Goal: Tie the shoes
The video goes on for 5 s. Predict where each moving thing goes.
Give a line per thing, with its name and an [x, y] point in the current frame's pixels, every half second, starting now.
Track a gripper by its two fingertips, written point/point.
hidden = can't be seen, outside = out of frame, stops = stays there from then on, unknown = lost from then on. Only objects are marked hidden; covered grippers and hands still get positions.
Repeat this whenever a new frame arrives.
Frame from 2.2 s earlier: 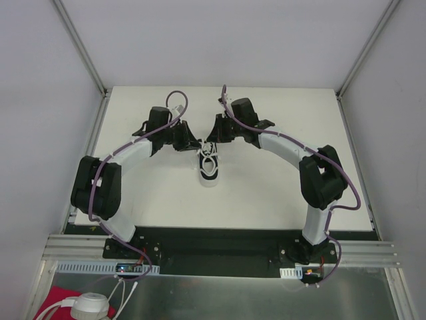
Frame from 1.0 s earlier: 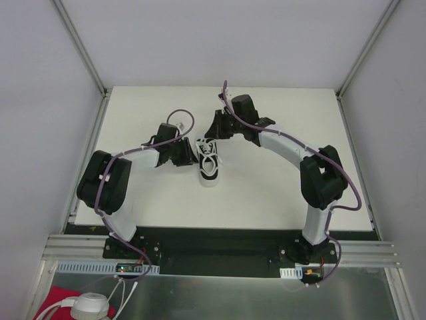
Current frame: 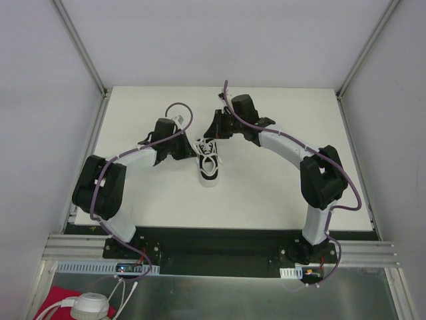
robot's left gripper: [196, 155]/[197, 155] [190, 163]/[190, 163] [175, 162]/[190, 160] [185, 137]/[198, 137] [193, 137]/[204, 139] [199, 140]/[206, 142] [203, 142]/[205, 142] [204, 143]/[204, 143] stops
robot's right gripper: [205, 136]/[205, 136] [204, 135]/[204, 135] [203, 137]/[203, 137] [202, 138]/[202, 138] [202, 137]/[202, 137] [204, 139]/[204, 139] [202, 137]/[202, 137] [205, 134]/[212, 135] [213, 139]/[218, 139] [205, 145]/[211, 144] [206, 145]/[207, 145]

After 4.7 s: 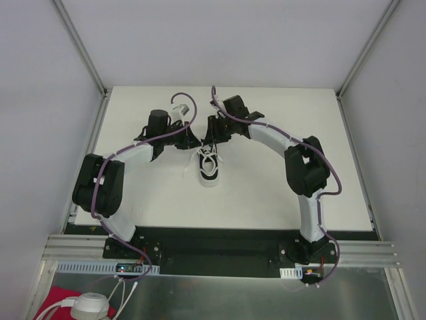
robot's right gripper: [204, 144]/[209, 144] [208, 148]/[208, 148] [213, 147]/[213, 147] [214, 145]/[214, 145] [215, 147]/[215, 147] [216, 148]/[216, 148] [216, 149]/[217, 149] [214, 148]/[221, 148] [213, 150]/[222, 147] [204, 155]/[211, 151] [207, 159]/[209, 158]

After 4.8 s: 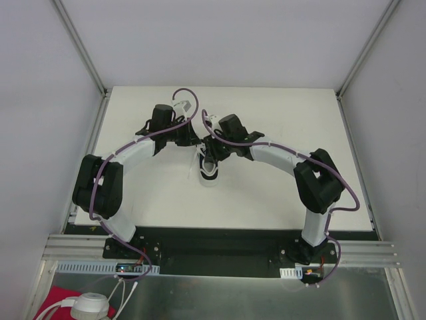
robot's right gripper: [206, 160]/[211, 157] [208, 158]/[208, 158] [208, 152]/[208, 152] [203, 154]/[210, 150] [203, 155]/[208, 152] [204, 155]/[208, 153] [205, 155]/[205, 155] [209, 150]/[209, 150] [209, 143]/[209, 143] stops

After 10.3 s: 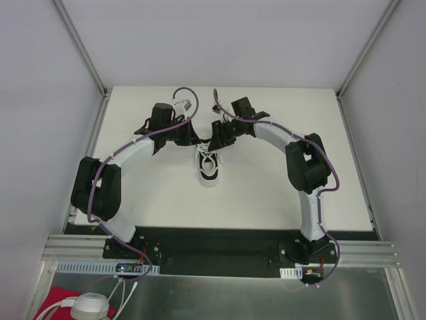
robot's left gripper: [200, 141]/[200, 141] [200, 141]/[200, 141] [200, 141]/[200, 141] [200, 141]/[200, 141] [200, 140]/[201, 140] [199, 144]/[199, 144] [199, 149]/[199, 149] [199, 150]/[199, 150] [191, 152]/[198, 151] [180, 141]/[187, 137] [190, 141]/[194, 137]
robot's right gripper: [209, 150]/[214, 148] [210, 150]/[214, 148] [210, 150]/[213, 149] [212, 151]/[212, 151] [212, 151]/[212, 151] [213, 145]/[213, 145] [214, 146]/[214, 146] [210, 143]/[210, 143] stops

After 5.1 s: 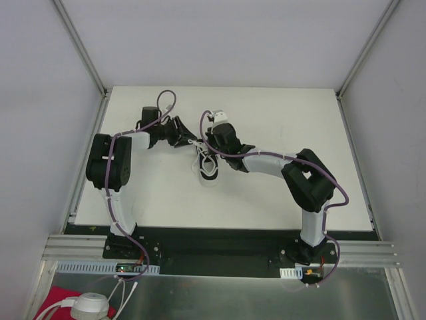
robot's left gripper: [193, 141]/[197, 137] [203, 141]/[206, 139] [203, 139]/[205, 136] [204, 142]/[206, 140] [206, 143]/[208, 141] [209, 140]/[210, 139] [209, 141]/[210, 139] [209, 144]/[210, 142] stops

